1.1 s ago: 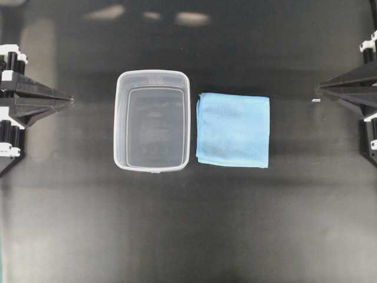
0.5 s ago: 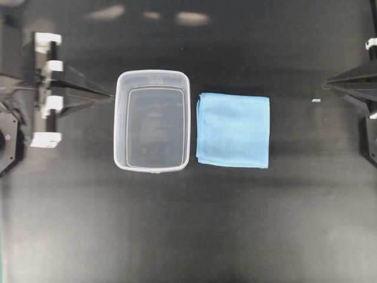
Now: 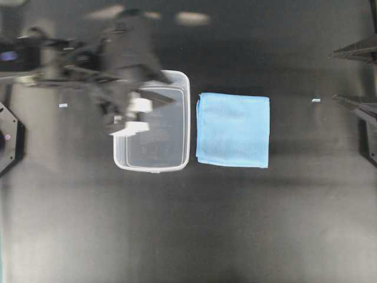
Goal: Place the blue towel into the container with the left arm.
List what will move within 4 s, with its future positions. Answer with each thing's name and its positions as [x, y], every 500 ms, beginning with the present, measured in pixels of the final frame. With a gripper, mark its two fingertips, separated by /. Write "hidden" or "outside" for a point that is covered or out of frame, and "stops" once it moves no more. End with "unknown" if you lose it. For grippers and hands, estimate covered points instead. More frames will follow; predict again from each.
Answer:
blue towel: [233, 130] [233, 130] [239, 124] [245, 118] [234, 113] [196, 112] [159, 110] [156, 116] [153, 120]
robot's left gripper: [169, 79]/[171, 101] [234, 96]/[233, 136] [236, 115]/[235, 150] [240, 131]/[240, 136] [219, 99]/[218, 106] [155, 97]/[155, 103] [151, 101]/[151, 108] [152, 86]/[152, 124] [136, 64]/[138, 112]

